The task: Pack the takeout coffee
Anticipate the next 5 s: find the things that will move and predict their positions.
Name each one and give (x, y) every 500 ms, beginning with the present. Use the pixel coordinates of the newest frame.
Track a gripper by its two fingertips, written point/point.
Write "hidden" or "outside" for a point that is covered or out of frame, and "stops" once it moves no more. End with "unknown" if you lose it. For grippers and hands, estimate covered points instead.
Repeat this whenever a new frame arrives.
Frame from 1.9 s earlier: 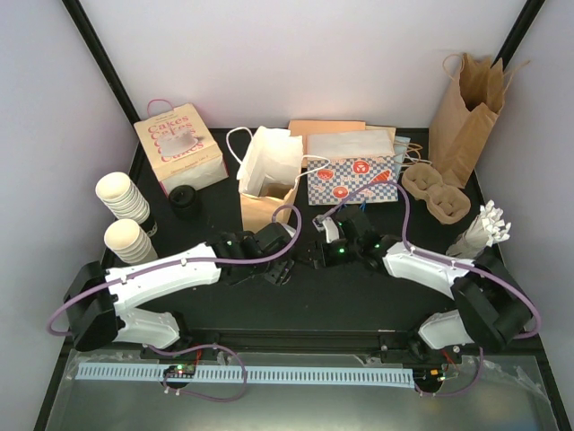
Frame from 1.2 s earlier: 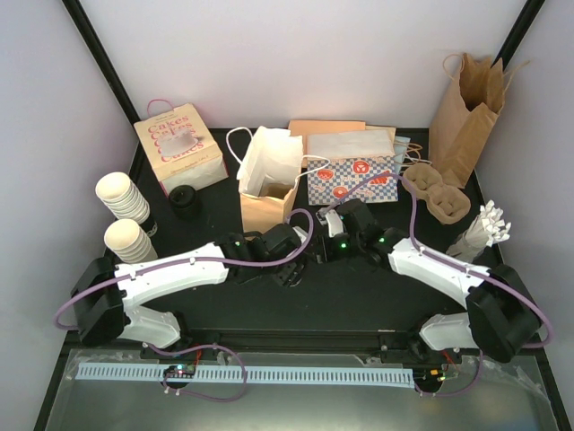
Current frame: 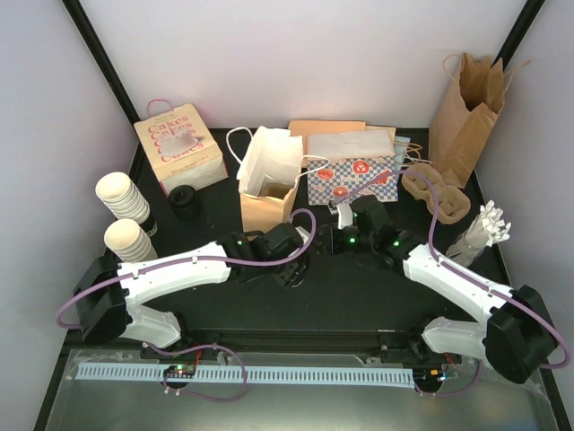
right gripper: (307, 239)/(308, 250) (314, 250)/(316, 258) (311, 251)/(313, 258) (308, 250)/(310, 257) (305, 248)/(307, 256) (303, 246)/(305, 254) (301, 244)/(303, 252) (300, 243)/(301, 251) (300, 244)/(301, 252) (306, 244)/(308, 253) (314, 246)/(317, 256)

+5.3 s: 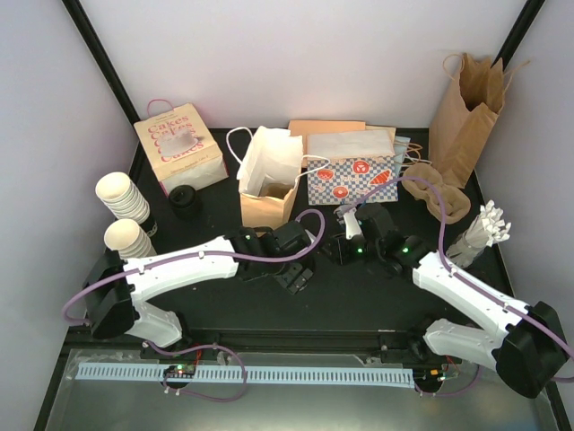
left gripper: (310, 272)/(295, 286) (298, 270)/(286, 285) (272, 263)/(268, 279) (272, 266)/(270, 278) (276, 268)/(274, 276) (281, 266)/(279, 272) (284, 264)/(283, 271) stops
right gripper: (317, 249)/(321, 259) (315, 250)/(320, 263) (305, 248)/(313, 266) (302, 245)/(313, 264) (290, 260)/(302, 277) (285, 265)/(299, 282) stops

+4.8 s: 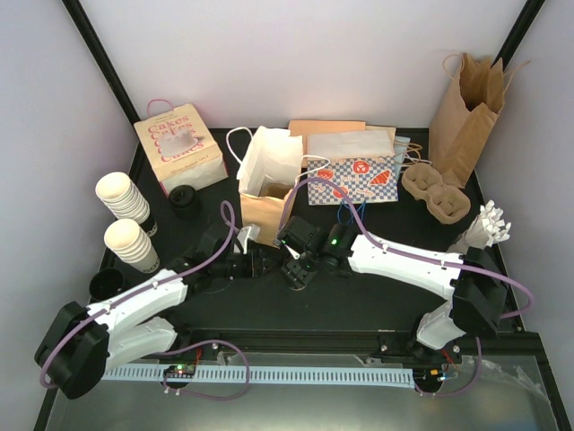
left gripper: (283, 260)/(283, 267) (285, 259)/(285, 266) (289, 256)/(289, 263) (287, 260)/(287, 267) (284, 266)/(284, 272) (282, 268)/(282, 274) (281, 266)/(281, 272) (280, 266)/(280, 273) (281, 266)/(282, 273) (286, 269)/(287, 276) (290, 270)/(290, 277)
right gripper: (284, 268)/(299, 283) (285, 268)/(300, 283) (287, 266)/(301, 281) (287, 265)/(300, 281) (285, 264)/(298, 280) (284, 264)/(298, 280) (284, 263)/(298, 279) (283, 262)/(297, 278) (283, 260)/(296, 277) (284, 257)/(298, 274) (287, 252)/(301, 269)

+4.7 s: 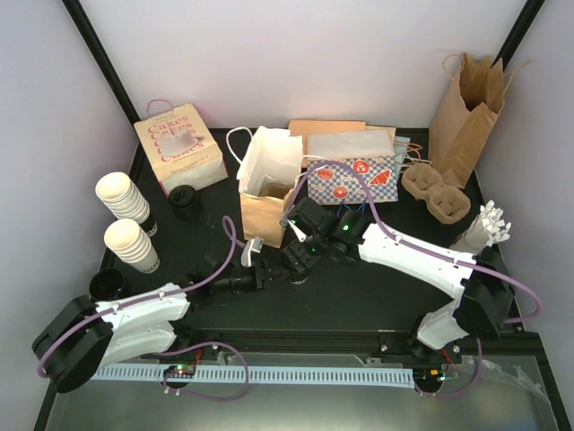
left gripper: (290, 270)/(290, 277) (291, 270)/(291, 277) (291, 269)/(291, 277) (294, 269)/(293, 276) (296, 268)/(296, 275) (299, 267)/(298, 275) (291, 268)/(290, 275) (284, 266)/(284, 274) (284, 262)/(283, 272) (296, 259)/(291, 273) (311, 257)/(301, 274)
right gripper: (284, 255)/(299, 272) (289, 249)/(302, 266) (290, 248)/(304, 265) (291, 248)/(304, 265) (292, 248)/(305, 265) (292, 248)/(305, 265) (292, 248)/(305, 265) (292, 248)/(305, 265) (293, 247)/(305, 265) (302, 239)/(312, 259) (318, 239)/(325, 259)

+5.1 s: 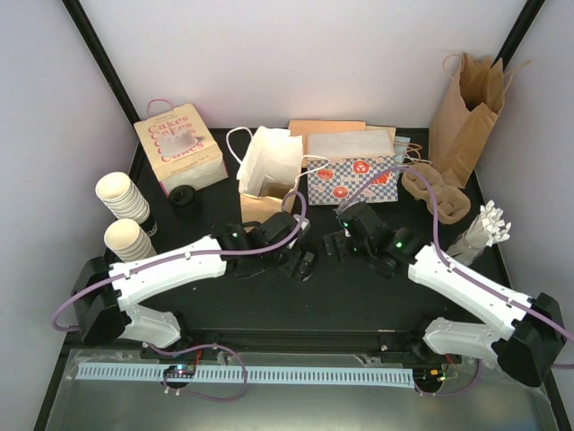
right gripper: (322, 240)/(328, 260) (329, 239)/(332, 260) (328, 241)/(330, 262) (326, 243)/(329, 264) (324, 245)/(327, 266) (321, 250)/(323, 267) (317, 256)/(319, 268) (317, 257)/(317, 267) (318, 255)/(317, 266) (318, 253)/(317, 265) (327, 250)/(325, 264)

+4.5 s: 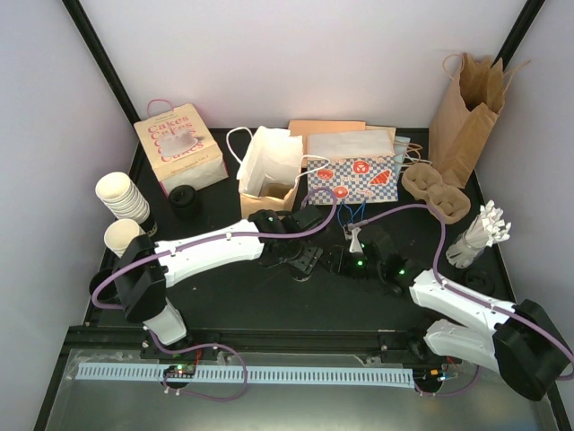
left gripper: (315, 255)/(301, 272) (314, 255)/(301, 272) (314, 256)/(301, 273) (312, 256)/(299, 273) (313, 257)/(299, 274) (315, 259)/(301, 276) (312, 255)/(300, 273) (294, 252)/(285, 272) (273, 249)/(268, 269) (258, 248)/(254, 269) (254, 248)/(250, 269)
right gripper: (318, 253)/(317, 265) (327, 250)/(326, 264) (336, 247)/(334, 263) (339, 246)/(337, 264) (338, 247)/(337, 265) (337, 247)/(336, 265) (334, 246)/(335, 266) (333, 244)/(335, 264) (318, 249)/(323, 270) (300, 257)/(309, 276) (289, 261)/(301, 279)

